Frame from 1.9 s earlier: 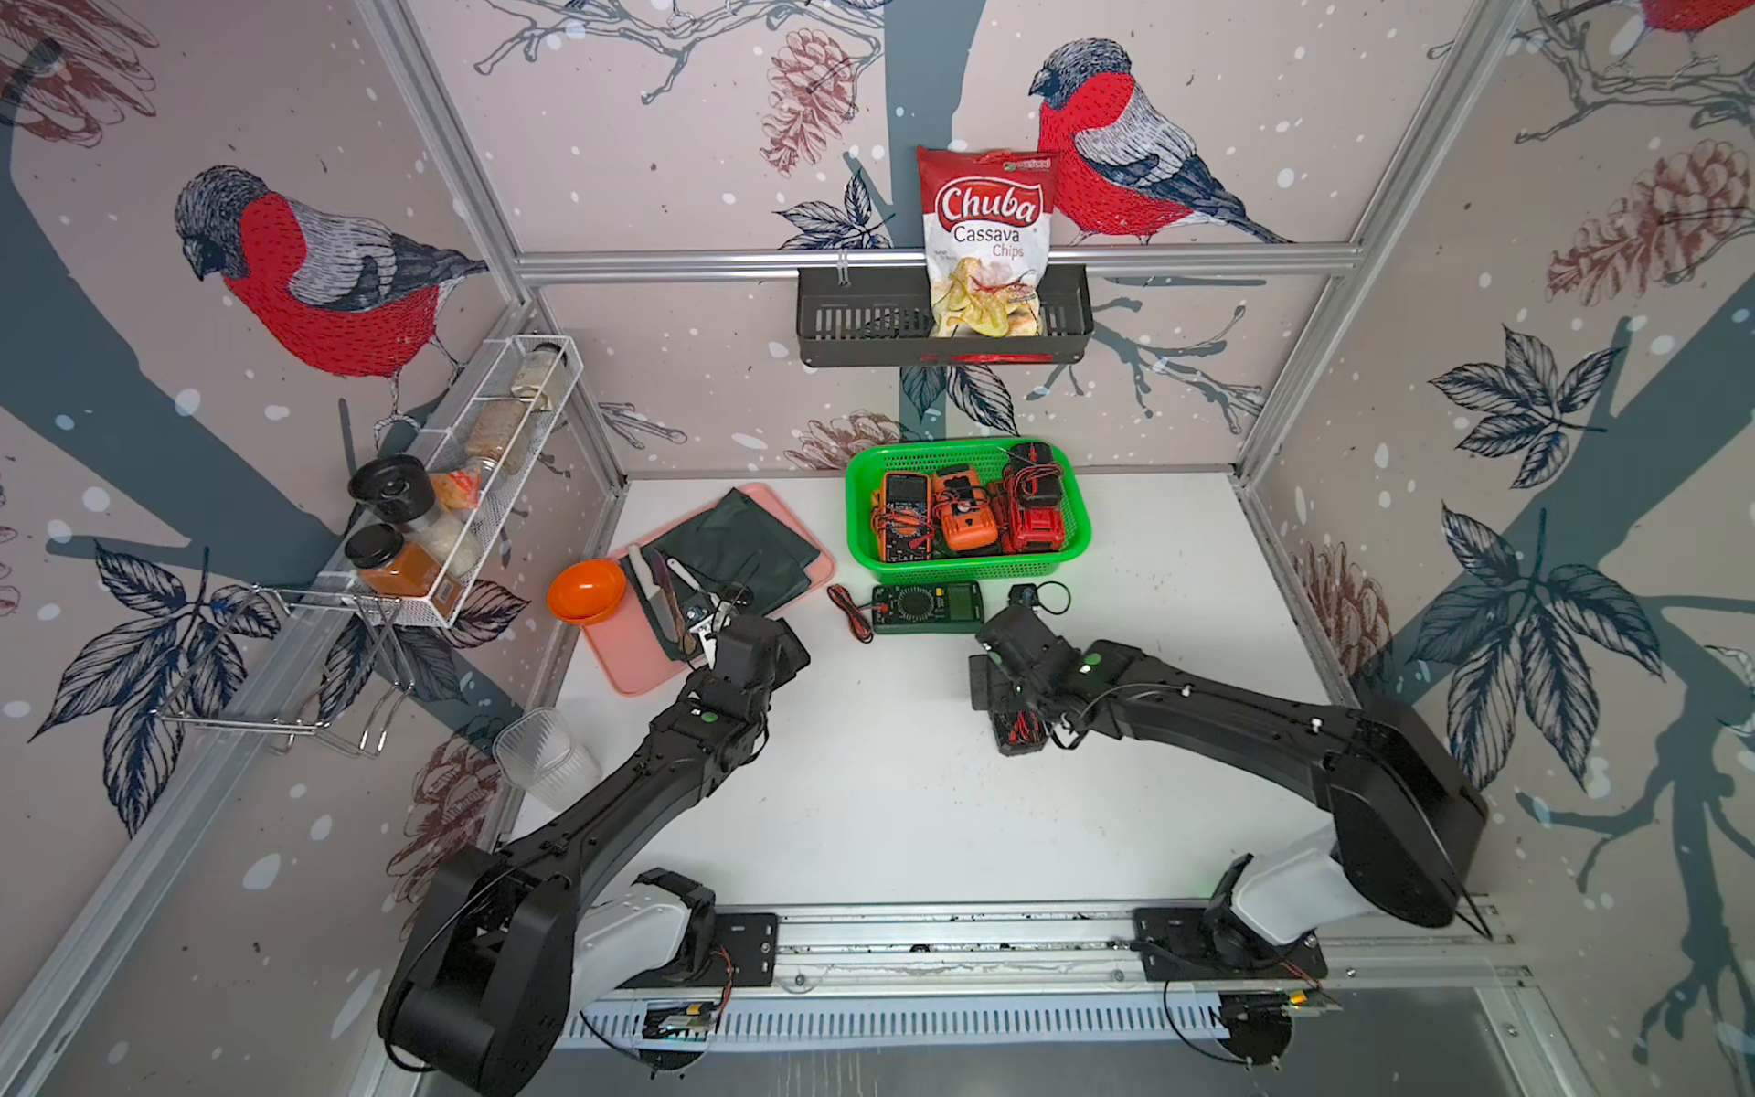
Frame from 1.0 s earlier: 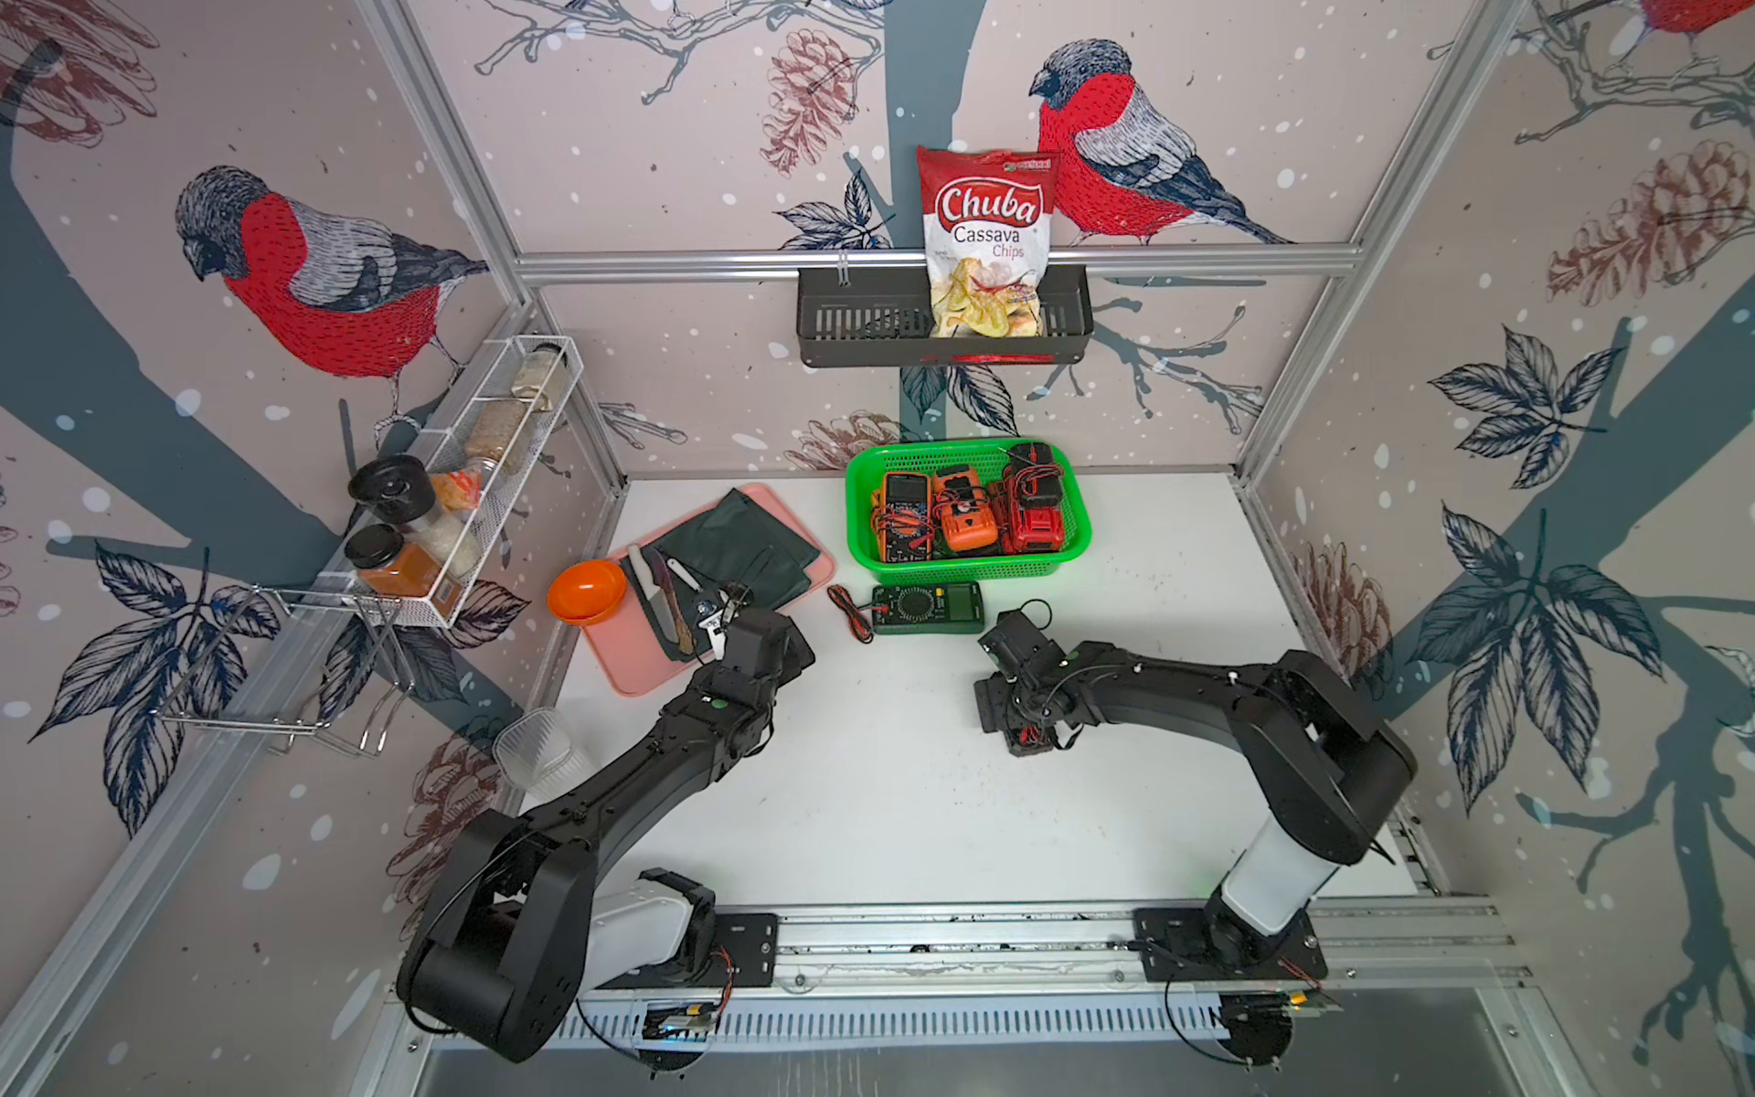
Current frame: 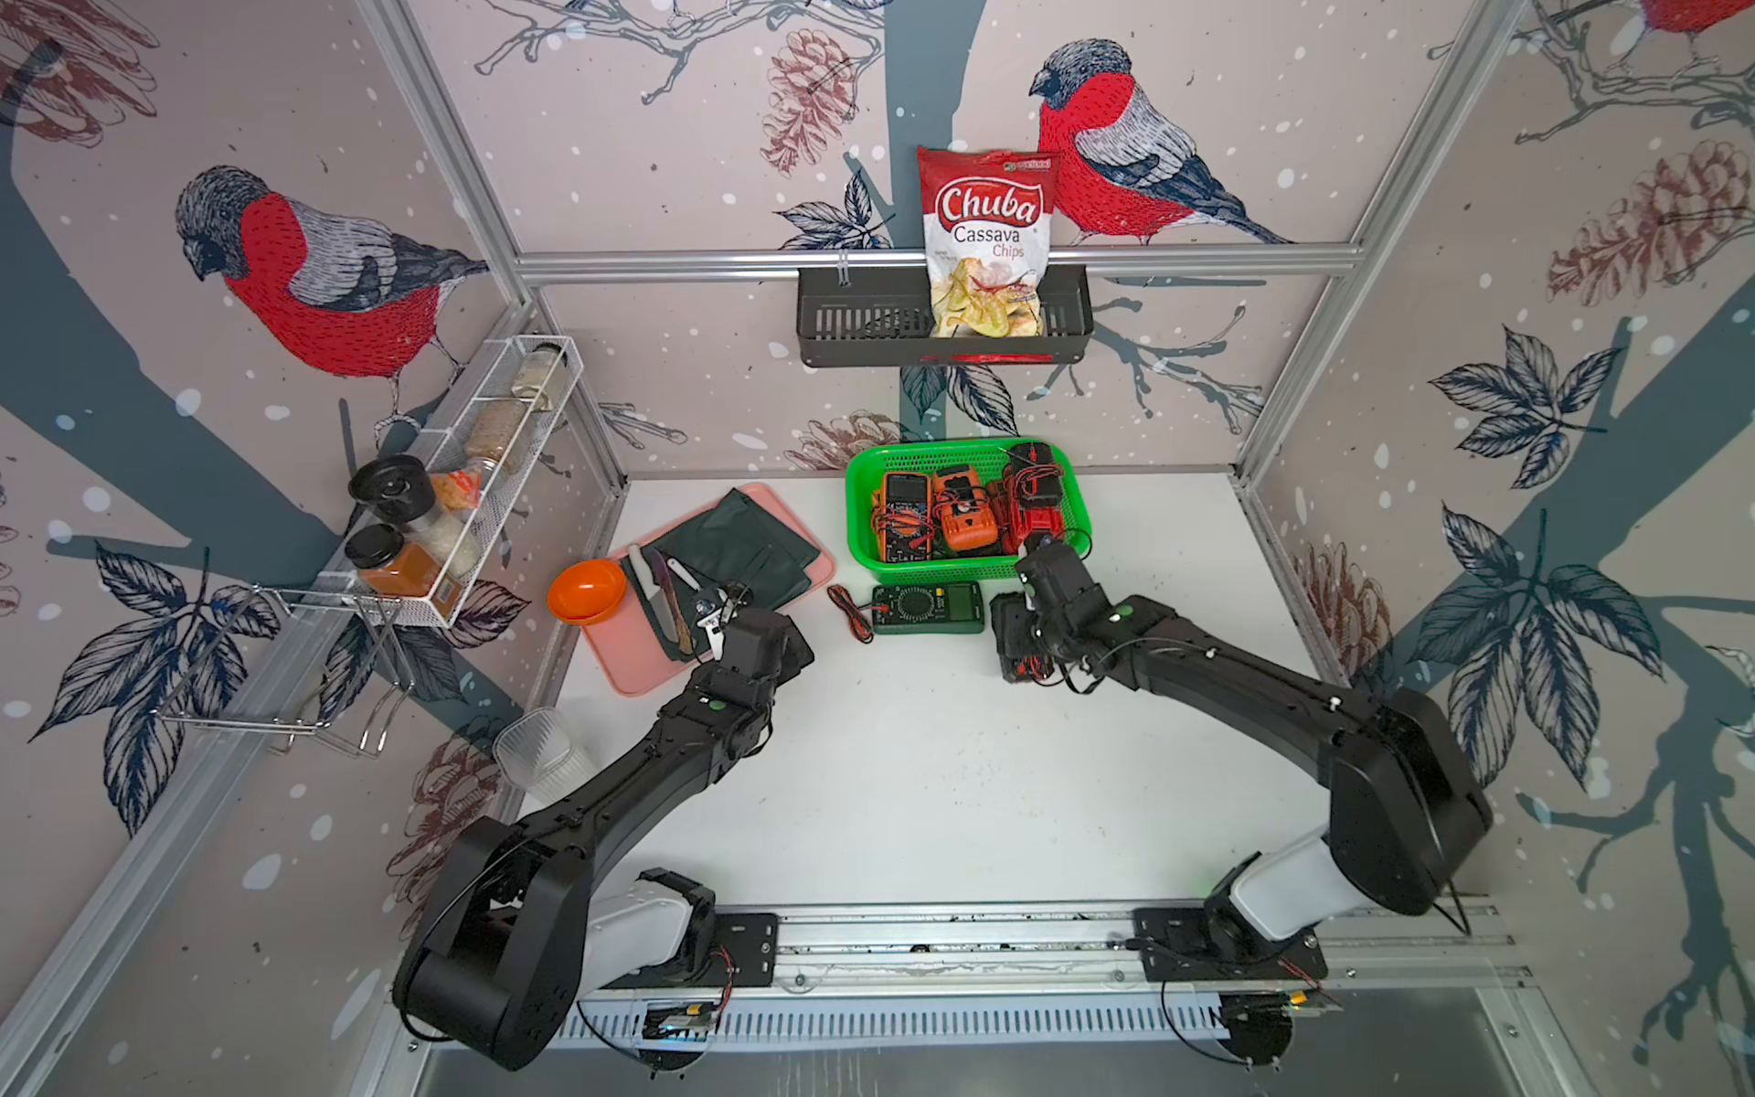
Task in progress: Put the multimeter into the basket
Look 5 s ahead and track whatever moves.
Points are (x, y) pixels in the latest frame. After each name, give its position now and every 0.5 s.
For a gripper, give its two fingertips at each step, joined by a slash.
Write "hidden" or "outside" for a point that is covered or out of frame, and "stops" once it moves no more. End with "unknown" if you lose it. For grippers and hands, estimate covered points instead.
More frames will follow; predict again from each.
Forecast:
small black multimeter with red leads: (1020, 639) (1010, 515) (981, 499) (964, 499) stops
dark green multimeter with leads: (927, 606) (927, 606) (927, 606) (927, 606) (927, 606) (927, 606) (930, 610) (934, 616) (954, 631) stops
robot's left gripper: (729, 661)/(787, 627) (733, 660)/(792, 628) (738, 662)/(796, 631) (739, 665)/(798, 634) (742, 659)/(799, 630) (789, 607)/(819, 595) (828, 574)/(837, 571) (839, 608)/(841, 608) (875, 662)/(886, 661) (907, 621)/(964, 647) (922, 625)/(975, 656)
robot's right gripper: (996, 623)/(1040, 620) (986, 487)/(1029, 487) (951, 479)/(990, 478) (945, 487)/(985, 486) (943, 476)/(1002, 474) (962, 529)/(1022, 527) (1004, 564)/(1066, 567) (1018, 565)/(1082, 569) (1024, 568)/(1088, 574) (1031, 569)/(1095, 577) (1040, 572)/(1104, 581)

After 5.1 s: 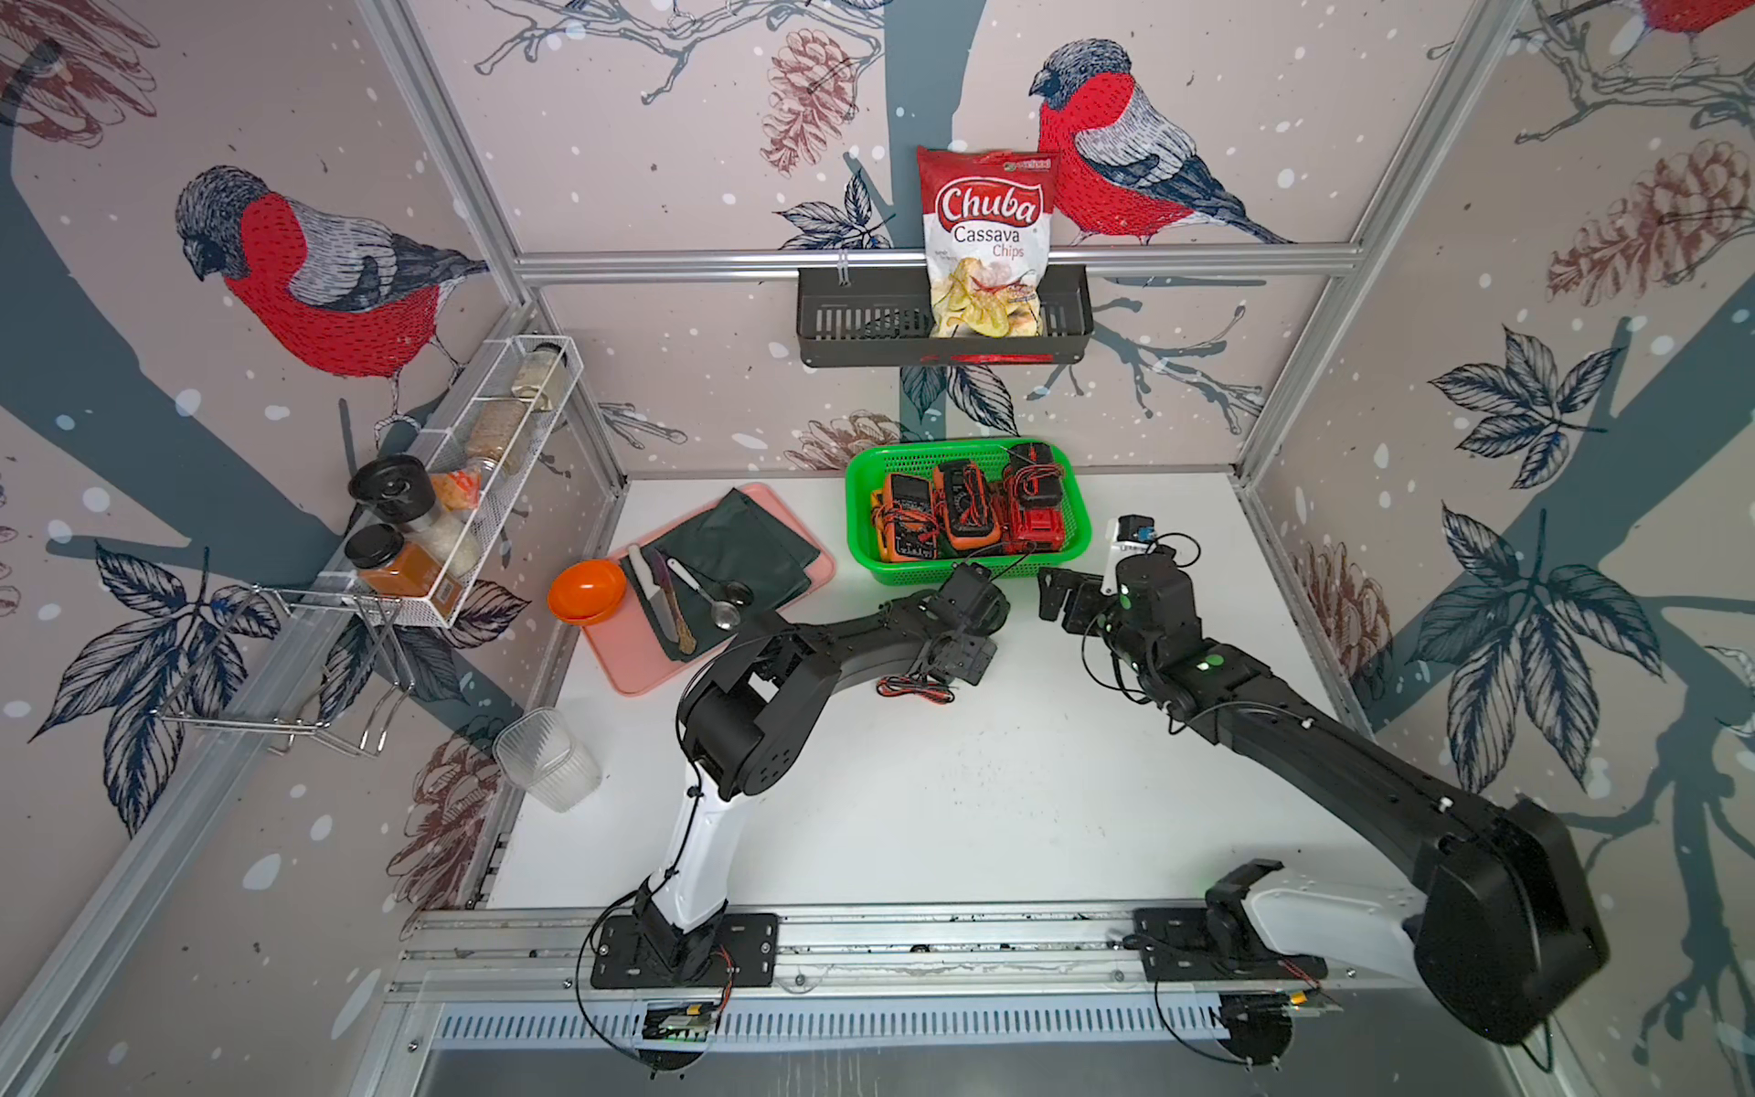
dark green multimeter with leads: (954, 634) (931, 635) (869, 644) (843, 639) (839, 639) (830, 638) (827, 636) (817, 640) (817, 589) (834, 483) (872, 447)
robot's left gripper: (923, 625)/(975, 655) (919, 610)/(966, 635) (903, 529)/(920, 533) (845, 578)/(902, 591) (815, 610)/(871, 631) (814, 613)/(869, 635) (805, 615)/(859, 634) (806, 626)/(851, 638) (776, 580)/(835, 586) (798, 484)/(857, 478) (847, 449)/(902, 443)
robot's right gripper: (1042, 572)/(1106, 581) (1073, 566)/(1139, 581) (1102, 567)/(1169, 585) stops

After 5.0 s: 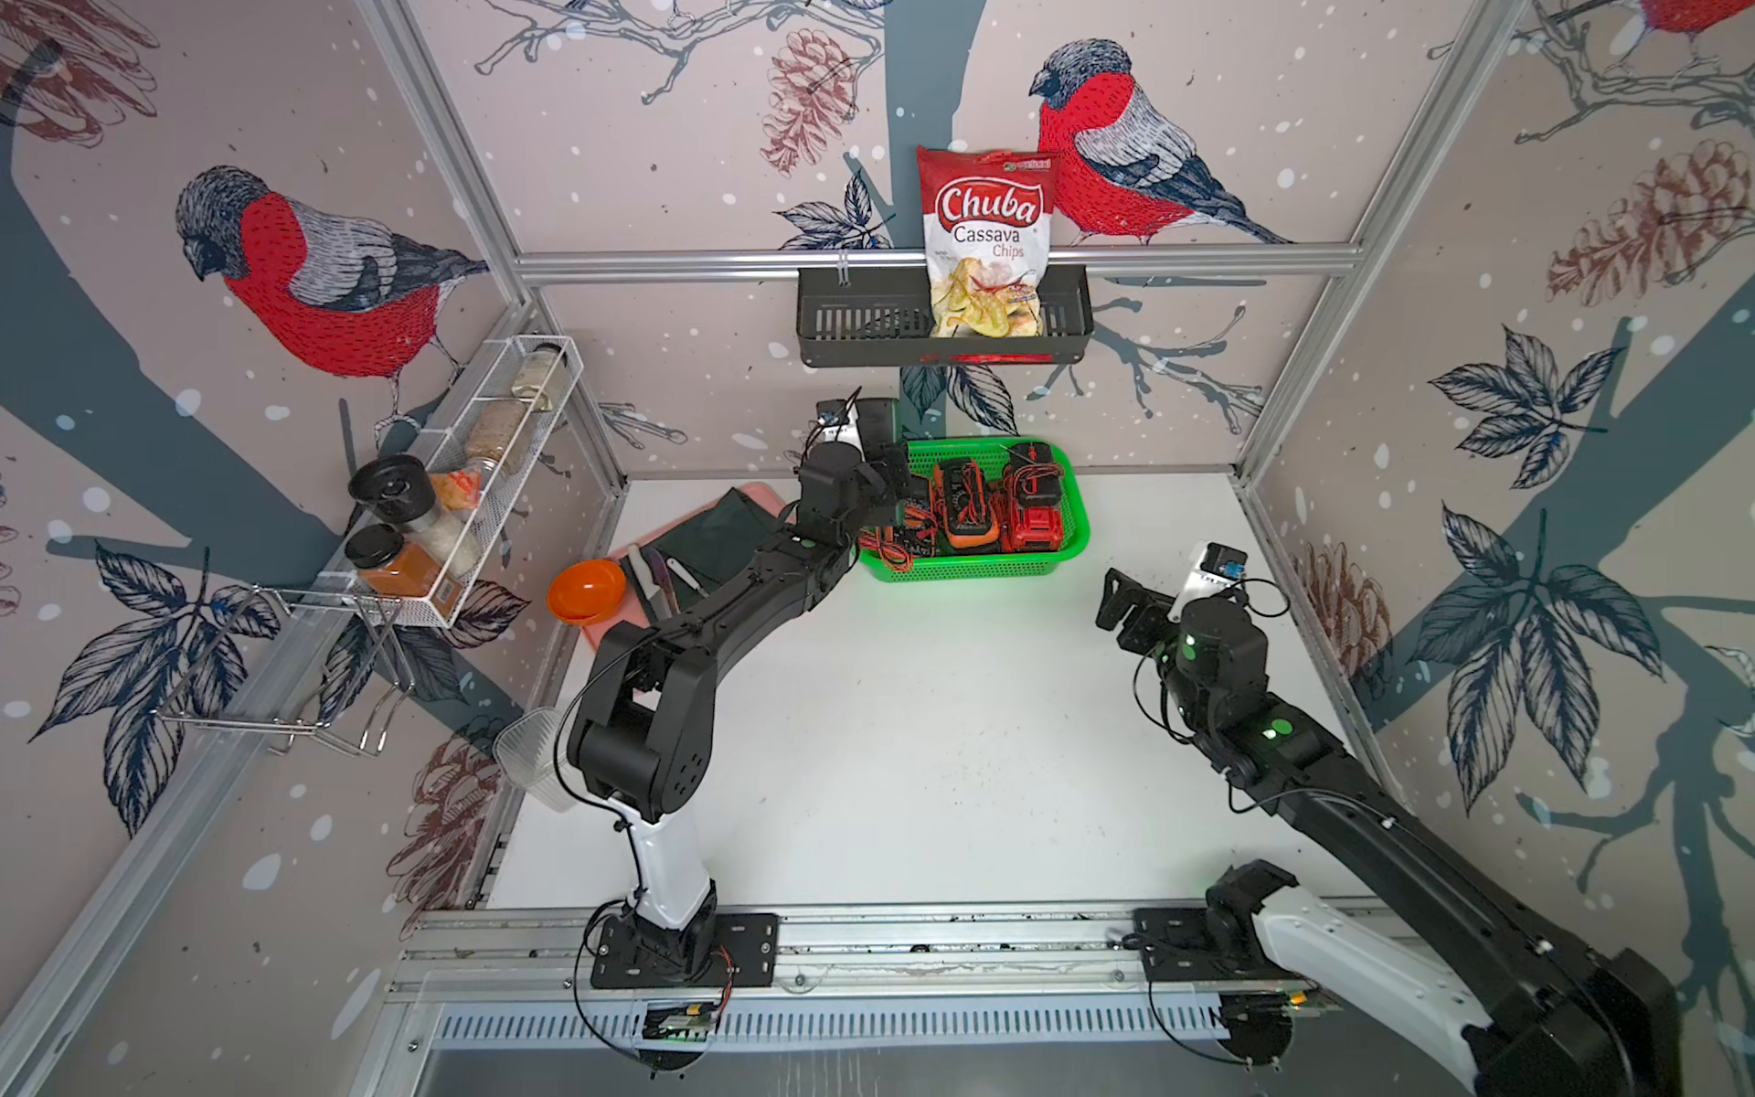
dark green multimeter with leads: (872, 447) (888, 447) (904, 465) (910, 472) stops
robot's left gripper: (847, 449)/(902, 443) (867, 442)/(920, 436) (883, 460)/(934, 455) (886, 472)/(938, 465) (885, 474)/(942, 465) (814, 509)/(878, 492) (683, 646)/(752, 620) (654, 658)/(725, 639) (669, 625)/(737, 615) stops
robot's right gripper: (1111, 573)/(1178, 594) (1107, 578)/(1175, 599) (1105, 582)/(1172, 603) (1102, 583)/(1169, 603) (1102, 582)/(1169, 602) (1139, 579)/(1208, 607) (1182, 603)/(1251, 638) (1187, 627)/(1261, 654) (1194, 615)/(1264, 641) (1181, 606)/(1250, 627) (1178, 605)/(1246, 625)

